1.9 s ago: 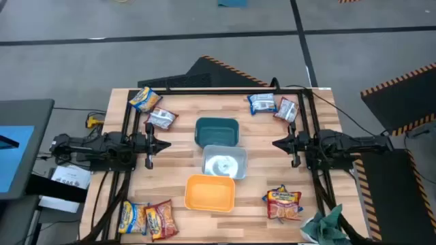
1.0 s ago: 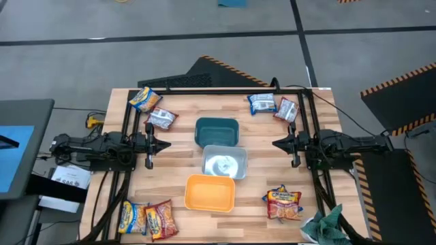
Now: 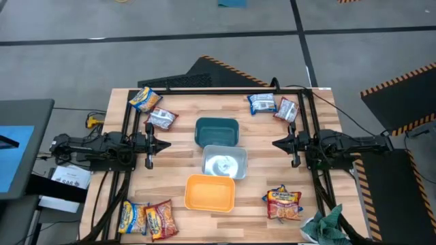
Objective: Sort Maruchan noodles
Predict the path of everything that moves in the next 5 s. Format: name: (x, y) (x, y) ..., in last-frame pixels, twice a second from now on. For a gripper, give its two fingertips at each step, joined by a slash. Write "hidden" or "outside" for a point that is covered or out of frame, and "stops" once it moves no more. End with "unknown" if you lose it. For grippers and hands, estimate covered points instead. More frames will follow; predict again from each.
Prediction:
robot's left gripper: (171, 145)/(171, 145) (171, 145)/(171, 145) (171, 145)/(171, 145) (171, 145)/(171, 145) (171, 145)/(171, 145) (171, 145)/(171, 145) (169, 142)/(169, 142) (170, 121)/(172, 124) (167, 120)/(173, 126) (162, 120)/(169, 125) (165, 122)/(165, 122)

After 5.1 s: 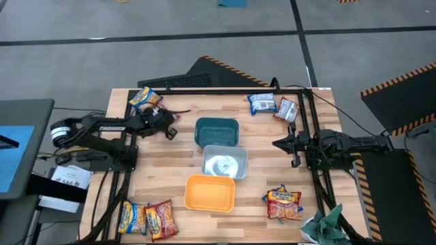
red noodle packet: (163, 117) (171, 122) (185, 131) (206, 133) stops
robot's left gripper: (166, 122)/(166, 122) (169, 120)/(169, 120) (182, 130)/(182, 130) (204, 133)/(204, 133) (209, 132)/(209, 132) (209, 125)/(209, 129) (205, 119)/(206, 127) (195, 136)/(195, 145) (184, 138)/(184, 148) stops
robot's right gripper: (273, 144)/(273, 143) (273, 144)/(273, 143) (273, 144)/(273, 143) (273, 144)/(273, 143) (273, 144)/(273, 143) (273, 144)/(273, 143) (273, 144)/(273, 143) (273, 144)/(273, 143) (276, 137)/(276, 136) (277, 123)/(277, 121) (263, 111)/(264, 111)

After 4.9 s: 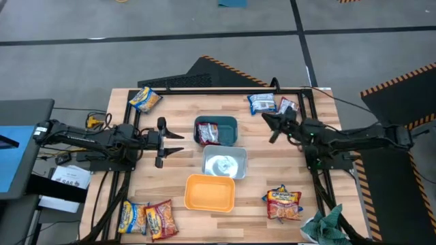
red noodle packet: (287, 110) (287, 110) (287, 110) (286, 110) (283, 108) (258, 116) (231, 125) (218, 126) (220, 129) stops
robot's right gripper: (262, 114)/(262, 113) (276, 113)/(284, 112) (285, 110)/(294, 112) (286, 112)/(292, 113) (286, 110)/(286, 110) (267, 106)/(267, 106) (234, 124)/(234, 124) (223, 125)/(223, 125) (223, 128)/(224, 125) (225, 130)/(228, 121) (232, 134)/(235, 125)

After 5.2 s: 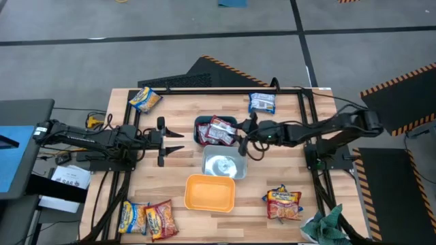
robot's right gripper: (227, 133)/(230, 126) (217, 126)/(218, 126) (220, 131)/(220, 131) (219, 128)/(219, 128) (212, 138)/(212, 138) (215, 134)/(215, 133) (229, 131)/(230, 130) (242, 128)/(242, 127) stops

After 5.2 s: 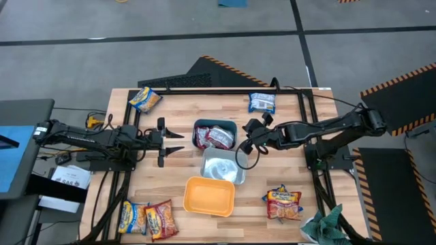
red noodle packet: (161, 220) (161, 220) (161, 220) (161, 220) (161, 220) (163, 216) (167, 205) (166, 194) (168, 185) stops
blue and yellow noodle packet: (134, 218) (134, 218) (134, 218) (134, 218) (134, 218) (135, 217) (139, 213) (141, 210) stops
robot's left gripper: (184, 137)/(184, 146) (175, 175)/(169, 183) (165, 202)/(160, 212) (167, 210)/(164, 219) (167, 205)/(165, 214) (165, 199)/(163, 207) (166, 191)/(166, 191) (162, 181)/(162, 181) (162, 168)/(162, 168) (163, 181)/(163, 181) (158, 179)/(158, 179)

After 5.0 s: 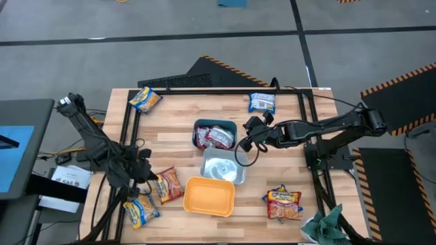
red noodle packet: (168, 185) (168, 185) (168, 185) (168, 185) (169, 185) (171, 186) (171, 182) (164, 161) (164, 152) (166, 145) (168, 139)
robot's left gripper: (158, 179)/(158, 179) (156, 179)/(156, 179) (155, 180)/(155, 180) (155, 177)/(155, 177) (157, 175)/(157, 178) (163, 173)/(165, 184) (167, 173)/(169, 180) (157, 158)/(157, 158) (180, 129)/(180, 129) (194, 125)/(194, 125) (171, 129)/(174, 133)
robot's right gripper: (243, 126)/(243, 125) (241, 123)/(241, 122) (239, 121)/(239, 121) stops

